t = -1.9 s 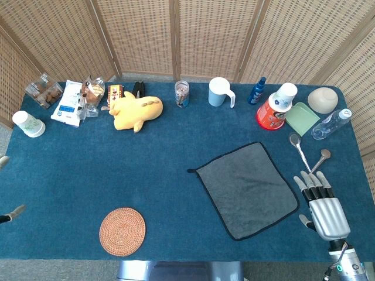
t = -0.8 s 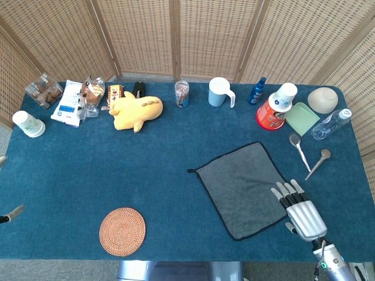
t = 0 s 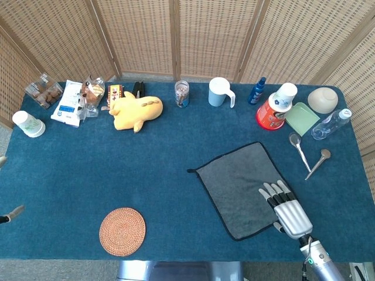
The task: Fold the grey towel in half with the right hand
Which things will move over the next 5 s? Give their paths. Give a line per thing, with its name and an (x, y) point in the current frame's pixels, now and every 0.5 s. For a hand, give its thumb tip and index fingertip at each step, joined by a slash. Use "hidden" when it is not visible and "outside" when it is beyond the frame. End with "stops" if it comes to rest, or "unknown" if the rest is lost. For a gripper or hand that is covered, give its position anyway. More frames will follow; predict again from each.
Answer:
grey and blue towel: (247, 190) (247, 190) (247, 190) (247, 189) (247, 189) (246, 188) (246, 187) (245, 186) (243, 182) (237, 177) (235, 174)
right hand: (274, 223)/(260, 190) (272, 225)/(258, 192) (272, 226)/(257, 194) (270, 222)/(256, 193) (268, 221)/(258, 201) (264, 215)/(258, 209) (263, 212)/(258, 209) (261, 208)/(256, 206) (252, 194)/(247, 192) (238, 182)/(233, 179) (231, 171)/(227, 168)

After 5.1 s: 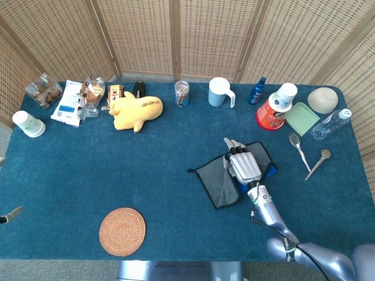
left hand: (22, 208)/(5, 159) (21, 207)/(4, 158) (22, 208)/(6, 159) (24, 208)/(8, 159) (25, 208)/(9, 159) (26, 209)/(12, 160) (28, 210)/(13, 161) (29, 210)/(15, 161) (30, 211)/(16, 162) (30, 210)/(16, 162) (33, 210)/(20, 162)
right hand: (229, 168)/(225, 166) (229, 168)/(223, 151) (232, 175)/(224, 140) (253, 179)/(243, 145) (257, 171)/(247, 139) (257, 151)/(258, 115) (262, 157)/(259, 122) (264, 170)/(253, 136) (270, 173)/(255, 141) (264, 165)/(251, 132) (268, 153)/(268, 114)

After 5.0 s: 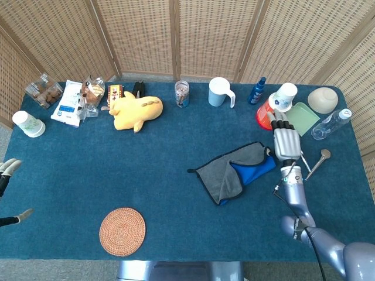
right hand: (269, 152)/(269, 113) (272, 159)/(273, 121) (266, 163)/(268, 126) (262, 155)/(270, 120) (260, 150)/(273, 116) (263, 148)/(276, 116) (270, 148)/(281, 117) (255, 164)/(256, 129) (240, 179)/(235, 144) (232, 179)/(228, 143) (228, 167)/(231, 131)

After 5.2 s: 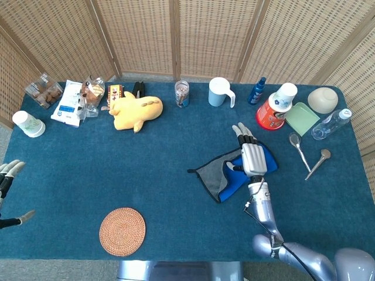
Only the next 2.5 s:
right hand: (227, 163)/(233, 126) (236, 166)/(240, 129) (247, 172)/(246, 137) (270, 174)/(271, 142) (290, 184)/(296, 149) (298, 196)/(309, 156)

